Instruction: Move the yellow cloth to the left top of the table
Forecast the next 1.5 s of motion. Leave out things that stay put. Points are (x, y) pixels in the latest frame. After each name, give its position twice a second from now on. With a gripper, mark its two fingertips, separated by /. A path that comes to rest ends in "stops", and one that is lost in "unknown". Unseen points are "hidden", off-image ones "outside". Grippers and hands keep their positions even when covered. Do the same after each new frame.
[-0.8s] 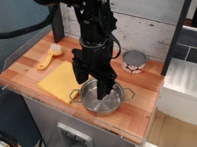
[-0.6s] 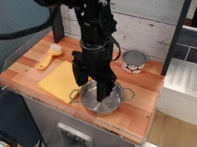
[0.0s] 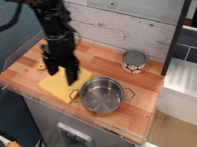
yellow cloth: (66, 82) (66, 80) (70, 73) (77, 62)
black robot gripper: (53, 74)/(70, 84) (50, 74)/(66, 84) (57, 72)/(73, 79) (64, 63)/(80, 68)

